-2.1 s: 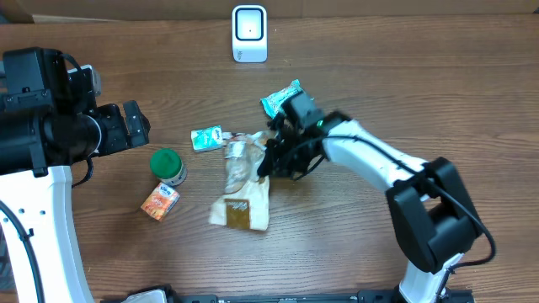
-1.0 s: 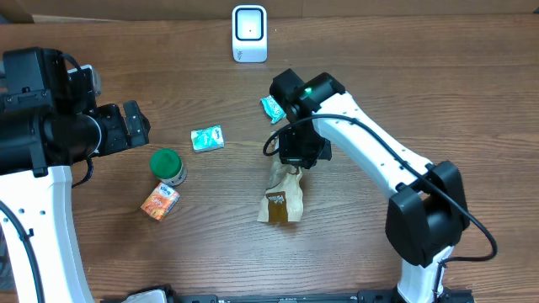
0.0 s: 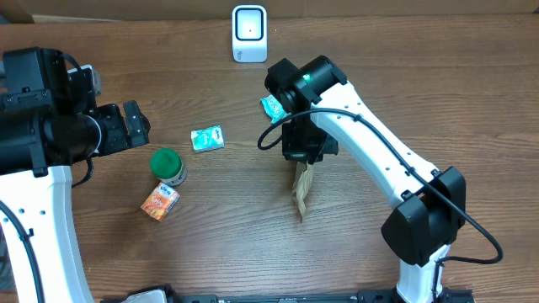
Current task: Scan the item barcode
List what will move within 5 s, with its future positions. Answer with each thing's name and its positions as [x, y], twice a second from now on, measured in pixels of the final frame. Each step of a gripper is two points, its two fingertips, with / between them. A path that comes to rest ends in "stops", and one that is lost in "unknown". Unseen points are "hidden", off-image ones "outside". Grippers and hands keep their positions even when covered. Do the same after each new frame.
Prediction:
beige and brown snack pouch: [302, 179] [284, 183] [266, 187] [252, 190] [252, 190] [252, 190] [252, 190] [252, 190] [263, 186] stops
robot's left gripper: [93, 142]/[144, 126] [93, 142]/[144, 126] [93, 142]/[144, 126] [93, 142]/[144, 126] [93, 140]/[144, 124] [90, 115]/[140, 97] [191, 135]/[191, 135] [233, 186]/[233, 186] [236, 196]/[236, 196] stops
robot's right gripper: [308, 164]/[308, 163] [299, 162]/[304, 162] [272, 161]/[287, 161] [254, 169]/[267, 167] [270, 153]/[285, 153] [298, 148]/[310, 150] [297, 151]/[307, 153] [296, 150]/[308, 152] [295, 150]/[308, 152] [293, 159]/[305, 161] [279, 168]/[290, 169]

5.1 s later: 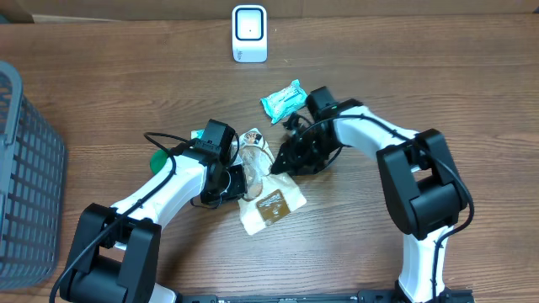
beige and brown snack pouch: [264, 183] [262, 181] [259, 178] [278, 174] [281, 173] [281, 173] [285, 155] [286, 116] [283, 89] [280, 66] hidden
robot's left gripper: [239, 195]/[239, 195] [237, 194]/[238, 194] [232, 193]/[233, 193] [243, 157]/[243, 157] [234, 104]/[235, 104] [236, 104]/[238, 103] [176, 119]/[210, 96] [128, 106]/[175, 95] [105, 110]/[151, 96] stops
robot's right gripper: [272, 173]/[284, 175] [242, 183]/[249, 184] [255, 182]/[256, 182] [280, 177]/[280, 177] [282, 176]/[282, 176] [282, 177]/[282, 177] [283, 158]/[283, 158] [289, 118]/[290, 118] [290, 112]/[290, 112] [282, 67]/[282, 67] [270, 11]/[270, 11]

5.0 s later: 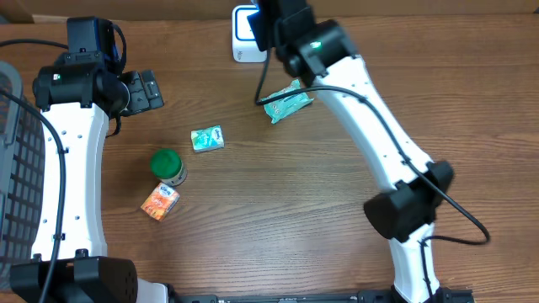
beige and brown snack pouch: hidden hidden [264, 24] [265, 24] [294, 30] [340, 40] [375, 67] [392, 118] [403, 150] stops
robot's right gripper: [270, 11]/[270, 11] [273, 17]/[273, 17] [273, 28]/[273, 28] [273, 25]/[273, 25] [274, 27]/[274, 27] [282, 20]/[282, 20] [404, 67]/[404, 67] [415, 125]/[423, 130] [427, 97]/[452, 113] [333, 59]/[356, 63] [247, 85]/[266, 83]

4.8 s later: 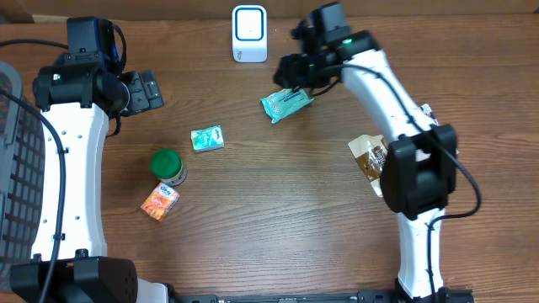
teal wipes packet: [286, 101] [286, 101] [291, 116] [305, 104] [305, 104] [302, 102] [296, 99] [287, 97] [301, 99] [318, 102] hidden
robot's right gripper: [273, 82]/[292, 81] [244, 91]/[264, 93] [273, 123]/[292, 125] [313, 103]/[332, 109] [314, 104]/[325, 110] [310, 111]/[320, 117] [316, 103]/[330, 113] [301, 108]/[307, 112] [307, 113]/[307, 113] [336, 101]/[336, 101] [341, 115]/[341, 115]

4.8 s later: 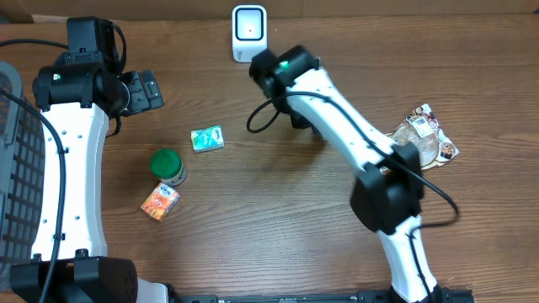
teal wipes packet: hidden [321, 108] [310, 120] [306, 125] [305, 125] [301, 121] [299, 91] [301, 64] [301, 59] hidden [253, 8]
robot's right gripper: [335, 115]/[335, 115] [317, 119]/[319, 119] [252, 144]/[278, 132] [314, 93]/[340, 98] [311, 117]/[325, 121] [310, 125]/[312, 126] [315, 76]/[316, 76] [318, 61]/[319, 61] [295, 42]/[297, 41] outside [256, 2]/[256, 1]

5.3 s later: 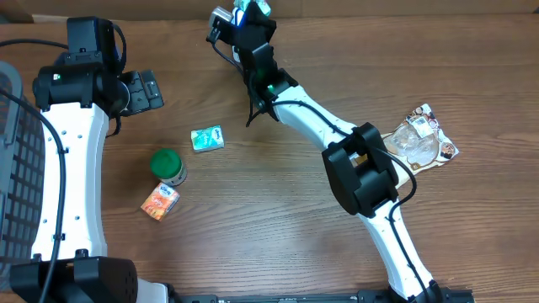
teal wipes packet: [252, 10] [250, 15] [251, 15] hidden [357, 52] [392, 109] [382, 117] stops
robot's right gripper: [253, 10]/[253, 9] [252, 14]/[252, 13] [253, 15]/[254, 14] outside [390, 60]/[392, 60] [402, 113]/[412, 119] [396, 101]/[416, 111] [265, 75]/[283, 77] [187, 123]/[202, 123] [186, 146]/[203, 145] [212, 149]/[230, 145]

